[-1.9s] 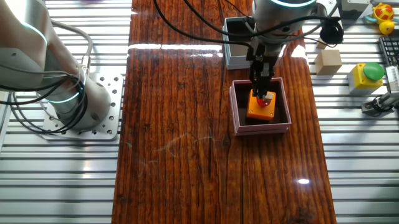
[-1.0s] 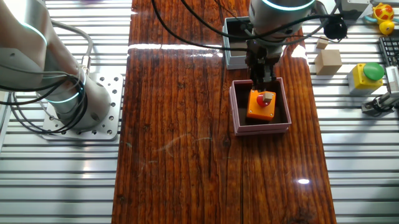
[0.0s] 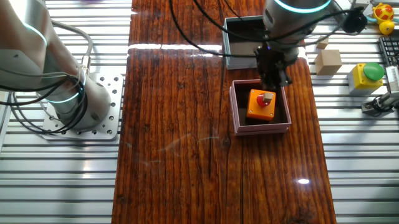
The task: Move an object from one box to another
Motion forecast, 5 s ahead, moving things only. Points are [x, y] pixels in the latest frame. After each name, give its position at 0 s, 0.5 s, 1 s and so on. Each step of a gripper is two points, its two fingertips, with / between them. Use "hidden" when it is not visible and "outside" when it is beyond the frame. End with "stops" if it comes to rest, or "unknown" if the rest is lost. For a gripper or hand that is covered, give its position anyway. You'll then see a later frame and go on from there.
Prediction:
small wooden cube: [267, 98] [267, 98] [267, 98] [267, 98] [267, 98] [266, 97] [268, 89] [268, 71] [269, 60] [269, 59] [266, 55]
gripper: [266, 87]/[266, 87] [268, 89]/[274, 98] [268, 91]/[275, 102] [267, 91]/[274, 103] [267, 93]/[272, 102] [266, 95]/[270, 101] [268, 91]/[271, 97] [269, 66]/[272, 72] [270, 57]/[273, 63] stops

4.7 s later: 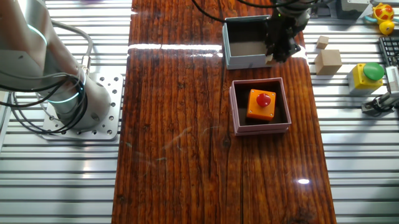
small wooden cube: [269, 58] [264, 53] [259, 47] [256, 43] hidden hidden hidden hidden hidden hidden hidden
gripper: [270, 58]/[273, 63] [269, 55]/[272, 60] [260, 37]/[262, 42] [256, 43]/[259, 48] [256, 42]/[261, 50] [261, 54]/[273, 69] [265, 73]/[277, 89] [264, 75]/[276, 91] [264, 76]/[276, 91] [265, 76]/[277, 92] [269, 89]/[281, 106]

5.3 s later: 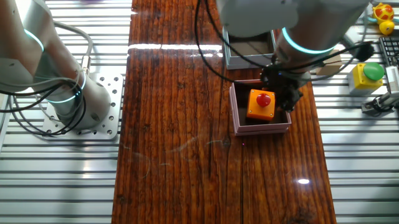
orange box with red button: [261, 106] [261, 106] [261, 106] [261, 106] [261, 106] [261, 106] [261, 106] [261, 106] [262, 103] [263, 84] [264, 65]
gripper: [267, 92]/[279, 108] [259, 91]/[276, 113] [259, 92]/[274, 112] [259, 92]/[274, 112] [259, 92]/[274, 112] [259, 92]/[274, 112] [260, 94]/[272, 111] [262, 98]/[269, 108] [265, 94]/[271, 104] [269, 77]/[275, 87] [269, 54]/[274, 64]

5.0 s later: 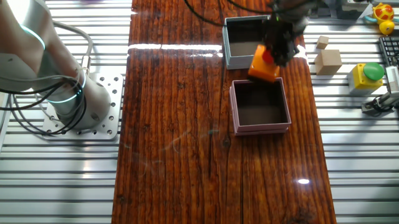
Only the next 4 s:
orange box with red button: [264, 65] [264, 60] [263, 55] [262, 52] [257, 38] [256, 38] [254, 37] [255, 42] [254, 41]
gripper: [268, 53]/[274, 64] [268, 45]/[273, 55] [267, 45]/[273, 55] [267, 43]/[273, 53] [259, 21]/[264, 31] [257, 26]/[262, 35] [258, 28]/[262, 37] [257, 32]/[263, 41] [260, 31]/[266, 40]

